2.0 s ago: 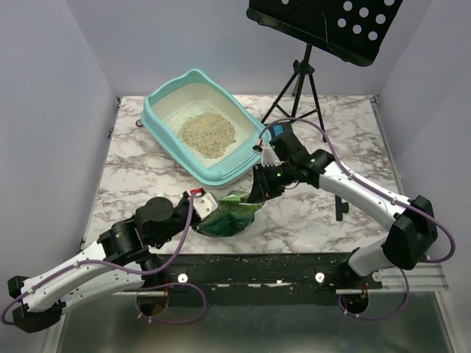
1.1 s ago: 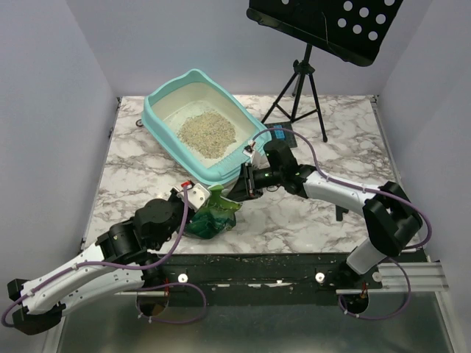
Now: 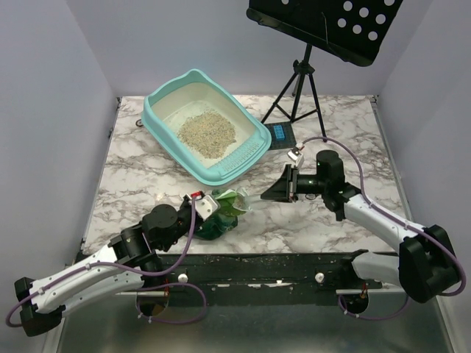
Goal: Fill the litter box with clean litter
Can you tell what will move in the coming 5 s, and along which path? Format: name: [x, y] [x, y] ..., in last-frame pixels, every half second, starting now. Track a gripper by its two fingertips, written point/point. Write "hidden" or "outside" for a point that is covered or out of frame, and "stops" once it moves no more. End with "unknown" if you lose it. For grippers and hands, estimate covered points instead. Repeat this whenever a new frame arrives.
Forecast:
clear plastic scoop: [244, 200] [250, 200] [257, 201] [262, 203] [263, 204] [263, 206] [263, 206] [264, 205] [264, 204] [265, 201] [262, 178]
robot's left gripper: [216, 199]/[216, 199] [223, 199]/[223, 199] [227, 200]/[227, 200] [225, 200]/[225, 200] [218, 199]/[218, 199] [215, 198]/[215, 198] [211, 196]/[211, 196] [210, 196]/[210, 196] [208, 195]/[208, 195] [204, 191]/[204, 191] [200, 188]/[200, 188]
robot's right gripper: [262, 196]/[263, 197] [275, 196]/[276, 197] [279, 196]/[280, 198] [286, 201]/[286, 202] [288, 205]/[288, 206] [290, 207]/[290, 208] [290, 207]/[290, 208] [292, 207]/[292, 209] [293, 207]/[293, 209] [295, 205]/[295, 207] [297, 192]/[296, 194]

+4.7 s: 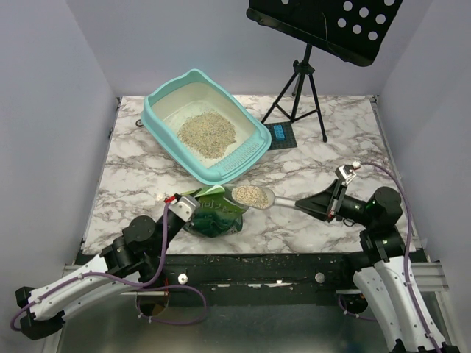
clear plastic scoop: [266, 199] [260, 163] [254, 127] [228, 113] [229, 120] [234, 124] [251, 137] [268, 150] [265, 176] [253, 194] [238, 203]
robot's right gripper: [297, 202]/[296, 204] [296, 181]/[296, 184] [285, 132]/[284, 135] [249, 115]/[249, 118] [242, 115]/[245, 117] [244, 117]/[248, 117] [250, 125]/[255, 124] [287, 146]/[292, 144] [287, 177]/[291, 175] [276, 189]/[279, 187] [249, 197]/[252, 196]

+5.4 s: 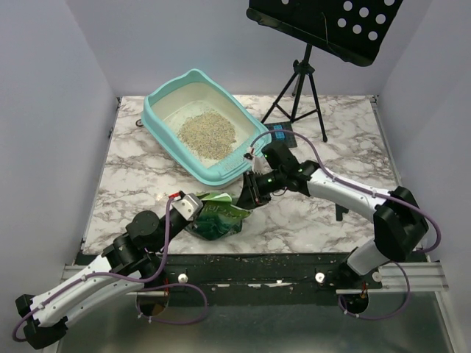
clear plastic scoop: [230, 207] [226, 206] [230, 204] [241, 202] [251, 202] [259, 203] [264, 202] [266, 193] [263, 158] [231, 116] [236, 130]
robot's right gripper: [236, 211]/[238, 211] [230, 208]/[232, 209] [245, 201]/[246, 203] [266, 201]/[266, 202] [279, 202]/[279, 204] [287, 203]/[287, 205] [292, 207]/[291, 209] [294, 201]/[294, 203] [292, 166]/[292, 169] [252, 117]/[253, 120] [247, 128]/[251, 129]

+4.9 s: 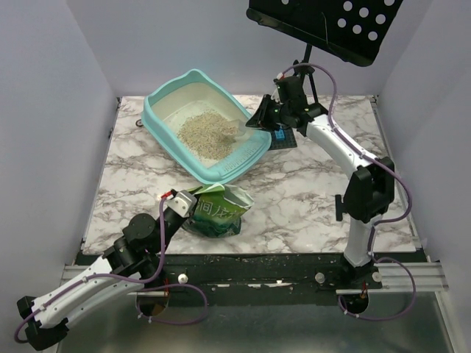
green litter bag: [217, 210] [217, 210] [217, 210] [217, 210] [216, 210] [216, 213] [218, 214] [212, 215] [207, 215] stops
clear plastic scoop: [235, 129] [241, 133] [269, 146] [266, 186] [258, 195] [244, 202] [234, 206] hidden hidden hidden [227, 204]
robot's right gripper: [247, 126]/[251, 127] [251, 132]/[255, 131] [284, 152]/[289, 150] [287, 188]/[291, 185] [283, 195]/[286, 192] [261, 200]/[264, 198] [247, 201]/[251, 201] [231, 210]/[234, 211] [221, 207]/[223, 208] [228, 206]/[229, 207] [245, 202]/[245, 203]

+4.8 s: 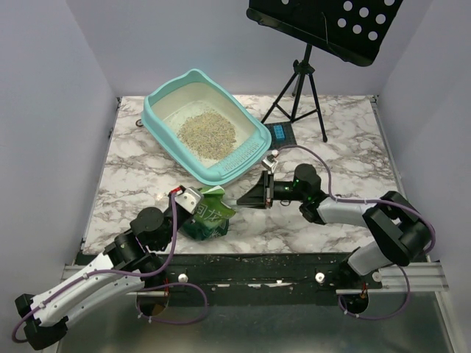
clear plastic scoop: [222, 204] [234, 204] [244, 205] [249, 207] [253, 204] [251, 185] [240, 149] [232, 126] [235, 129] [267, 131] [296, 145]
robot's left gripper: [203, 190]/[203, 190] [204, 189]/[204, 189] [206, 191]/[206, 191] [204, 191]/[204, 191] [197, 187]/[197, 187] [190, 183]/[190, 183] stops
robot's right gripper: [238, 202]/[238, 203] [257, 202]/[257, 203] [268, 208]/[268, 209] [276, 212]/[276, 213] [281, 212]/[281, 213] [281, 192]/[281, 194] [266, 150]/[266, 153] [246, 128]/[249, 131] [244, 125]/[248, 125] [268, 131]/[273, 129] [319, 170]/[325, 170]

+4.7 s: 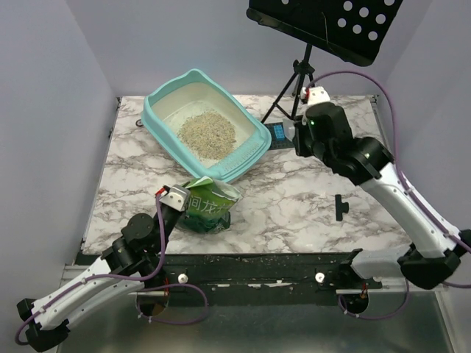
green litter bag: [208, 205] [208, 206] [208, 206] [207, 207] [206, 205] [202, 203] [202, 204] [196, 203] [192, 204] [205, 203] [236, 207]
clear plastic scoop: [291, 132] [299, 155] [308, 178] [312, 189] [309, 189] [307, 189] [307, 189] hidden hidden hidden hidden
robot's left gripper: [190, 182]/[190, 182] [191, 183]/[191, 183] [191, 184]/[191, 184] [194, 185]/[194, 185] [189, 182]/[189, 182] [184, 182]/[184, 182] [182, 183]/[182, 183] [175, 184]/[175, 184] [170, 184]/[170, 184] [184, 182]/[184, 182] [217, 187]/[219, 188]
robot's right gripper: [296, 139]/[302, 138] [324, 178]/[329, 178] [313, 174]/[326, 176] [301, 172]/[317, 172] [273, 177]/[286, 169] [250, 198]/[254, 183] [237, 201]/[236, 184] [228, 200]/[224, 184] [219, 195]/[217, 189] [230, 188]/[230, 188] [263, 191]/[263, 191]

